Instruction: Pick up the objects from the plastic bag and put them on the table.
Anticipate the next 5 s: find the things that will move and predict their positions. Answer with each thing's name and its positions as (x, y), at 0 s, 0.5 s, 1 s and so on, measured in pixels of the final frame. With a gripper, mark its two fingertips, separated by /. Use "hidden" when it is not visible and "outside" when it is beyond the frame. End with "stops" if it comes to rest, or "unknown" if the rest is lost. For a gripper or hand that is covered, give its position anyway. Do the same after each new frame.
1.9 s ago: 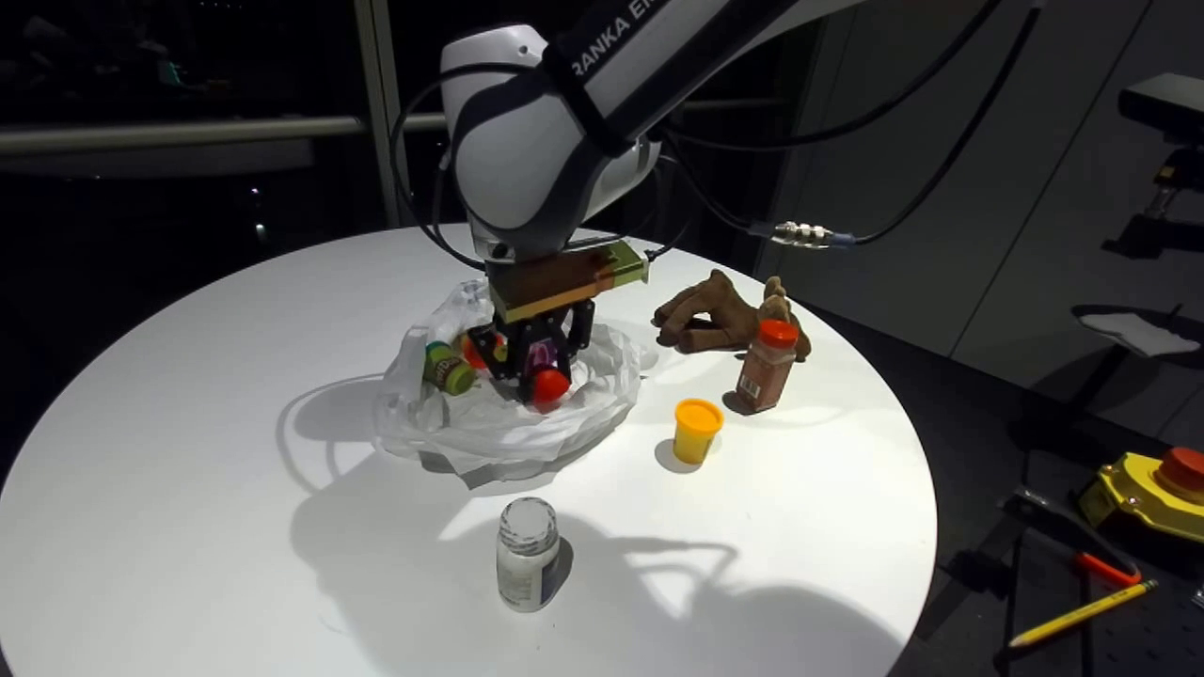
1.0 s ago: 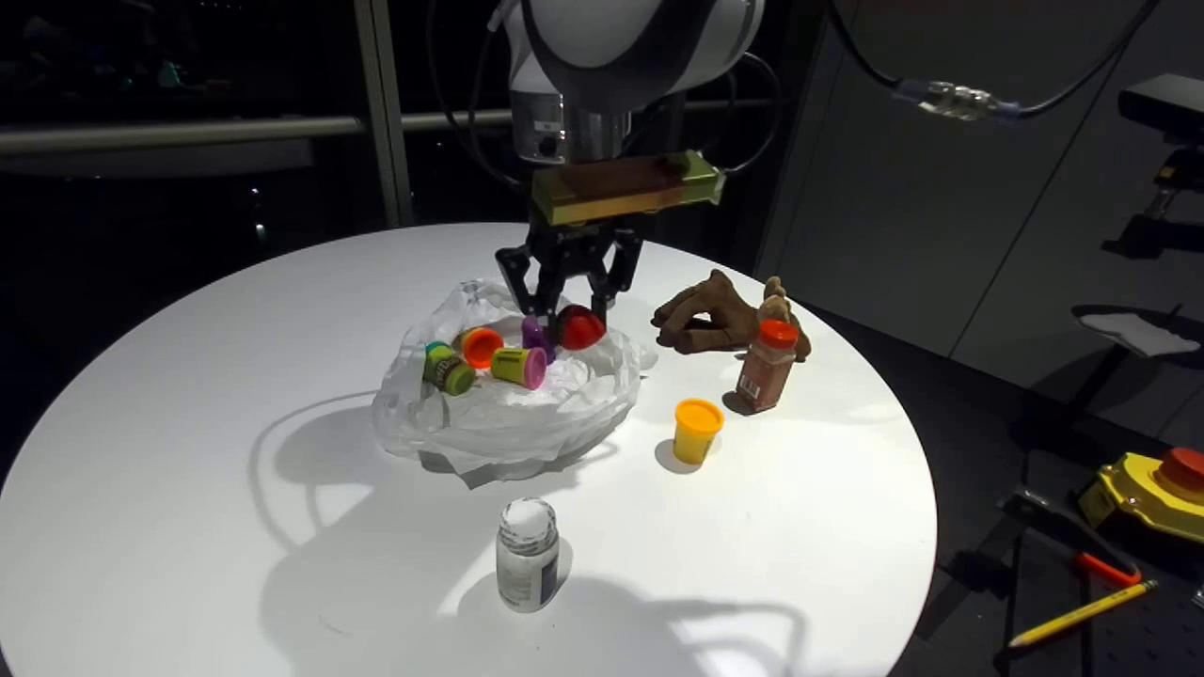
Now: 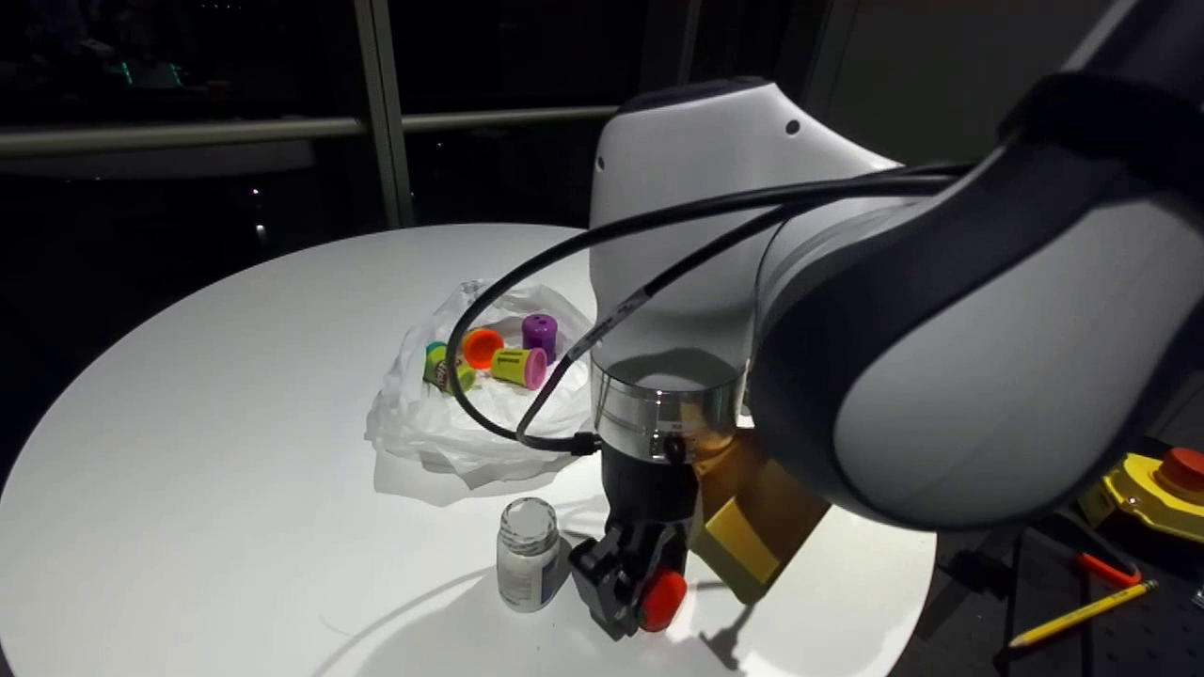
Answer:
yellow tub with pink lid: (519, 367) (519, 367) (519, 367) (519, 367) (519, 367) (519, 367) (519, 367) (519, 367) (518, 372) (517, 348) (536, 329)
gripper: (667, 575)/(624, 620) (651, 469)/(574, 520) (596, 361)/(509, 392) (571, 309)/(495, 341) (554, 320)/(501, 363) (520, 331)/(475, 377) (515, 332)/(477, 379) (525, 337)/(489, 381) (523, 363)/(498, 395) (517, 342)/(499, 361) (537, 317)/(517, 335)

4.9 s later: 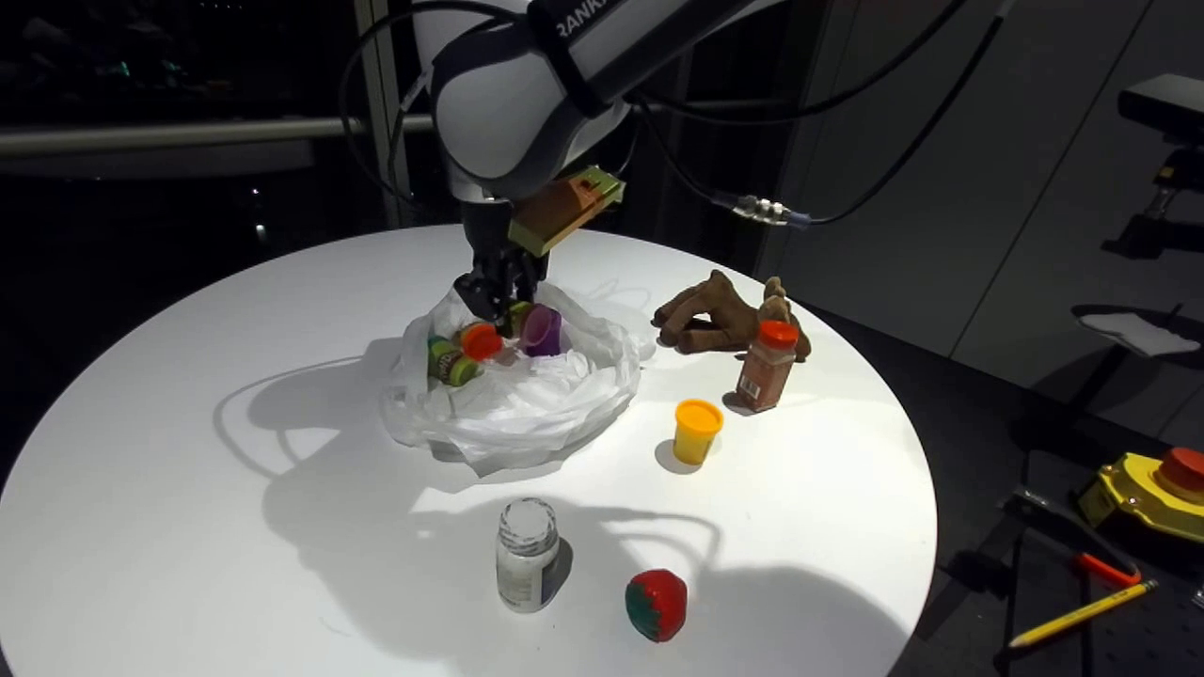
yellow tub with pink lid: (529, 322) (557, 351) (600, 359) (742, 405) (813, 451) (841, 484) (783, 467) (771, 457) (782, 455) (777, 464) (777, 464)
gripper: (527, 316)/(507, 334) (562, 348)/(541, 366) (584, 349)/(560, 366) (721, 390)/(699, 412) (850, 467)/(836, 499) (819, 464)/(800, 494) (757, 442)/(731, 463) (759, 447)/(733, 467) (785, 438)/(755, 461) (790, 364)/(727, 398) (714, 283)/(638, 306)

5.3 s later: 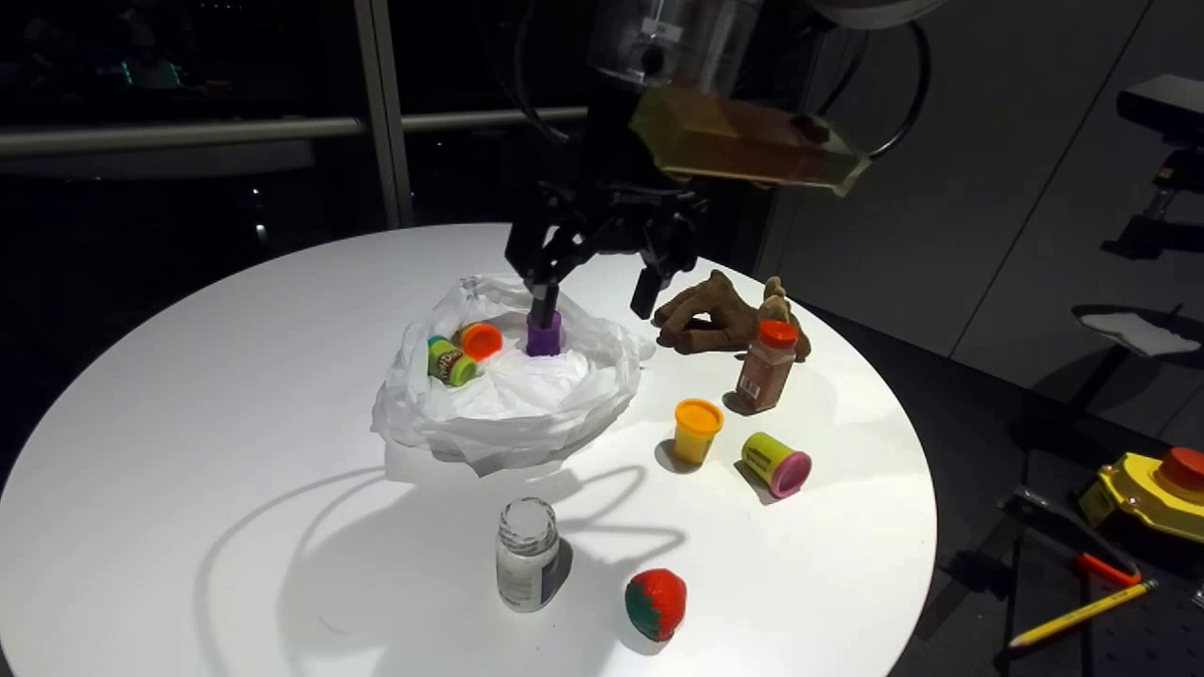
small purple tub: (544, 333) (544, 333) (544, 333) (544, 333) (544, 333) (544, 333) (536, 330) (530, 315) (581, 293) (649, 299) (694, 355)
gripper: (637, 312)/(546, 322) (574, 328)/(492, 333) (565, 332)/(490, 336) (561, 323)/(492, 323) (563, 325)/(497, 324) (568, 320)/(503, 318) (557, 330)/(514, 329) (545, 319)/(509, 318) (590, 271)/(552, 268) (687, 302)/(651, 301) (722, 360)/(689, 360)

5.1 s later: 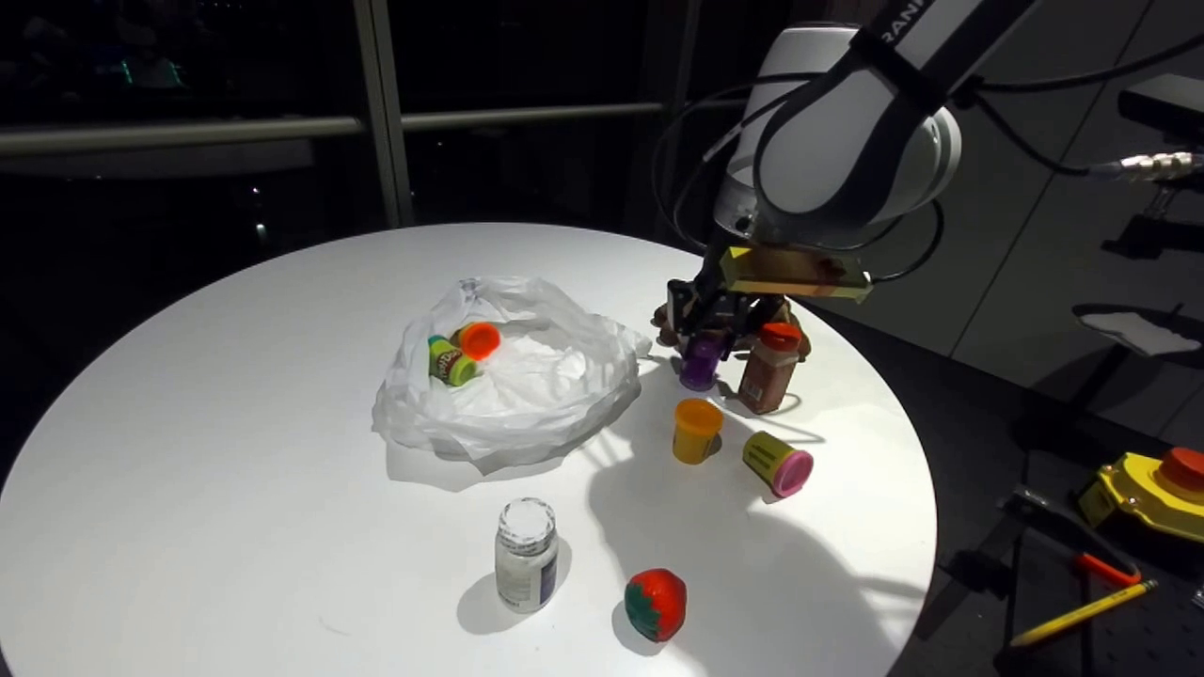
gripper: (719, 358)/(685, 358) (703, 313)/(643, 308) (669, 248)/(600, 241) (588, 267)/(515, 287) (521, 329)/(459, 372) (488, 324)/(430, 364) (483, 313)/(428, 354) (500, 309)/(450, 352) (502, 323)/(454, 368) (485, 342)/(433, 384) (467, 354)/(434, 379)

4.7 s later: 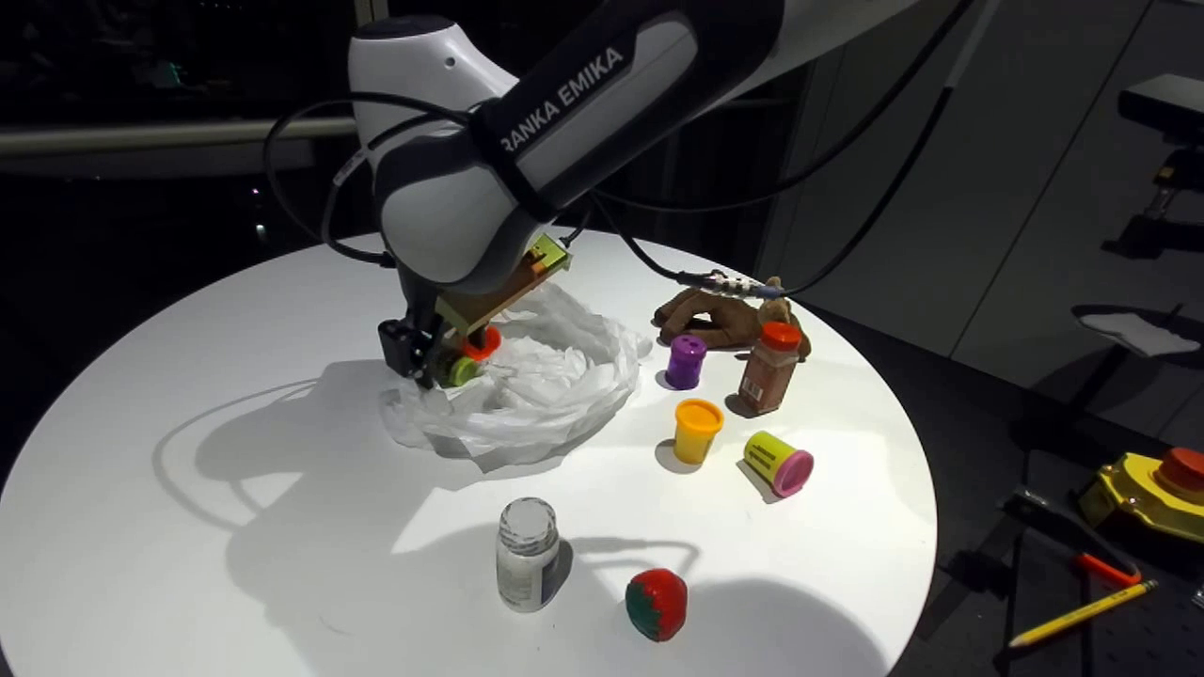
Play-Doh tub with teal lid: (451, 363) (448, 358) (455, 331) (491, 326) (547, 367) (679, 432) (764, 533) (731, 511) (710, 505) (698, 508) (687, 512)
gripper: (476, 346)/(427, 383) (462, 354)/(438, 372) (465, 320)/(440, 336) (498, 316)/(471, 333) (554, 359)/(525, 379) (684, 421)/(660, 447) (787, 525)/(774, 563) (733, 501)/(716, 535) (722, 476)/(679, 540) (631, 385)/(552, 421) (547, 296)/(462, 316)

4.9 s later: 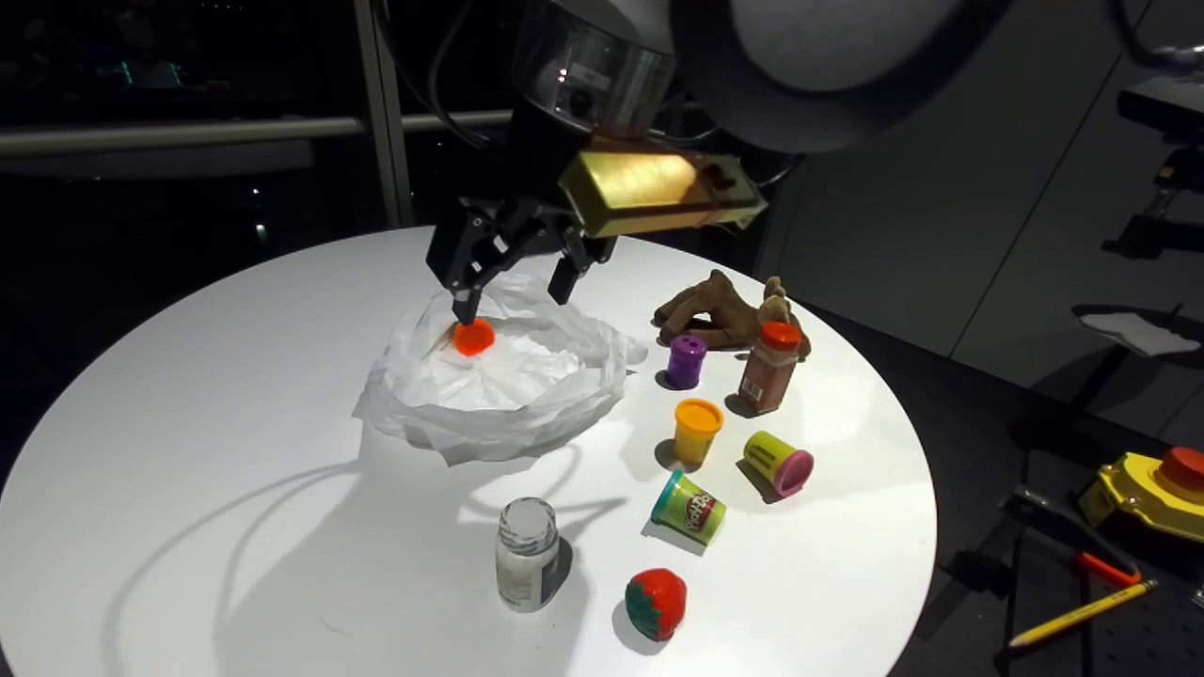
yellow tub with orange-red lid: (470, 337) (470, 337) (470, 337) (470, 337) (471, 334) (474, 332) (499, 342) (527, 347) (545, 313) (582, 288) (655, 405)
gripper: (551, 298)/(465, 317) (538, 311)/(467, 335) (503, 321)/(433, 336) (502, 324)/(437, 340) (502, 338)/(459, 351) (496, 334)/(461, 345) (506, 332)/(471, 345) (554, 352)/(520, 368) (574, 320)/(538, 334) (611, 277)/(570, 289) (706, 406)/(663, 424)

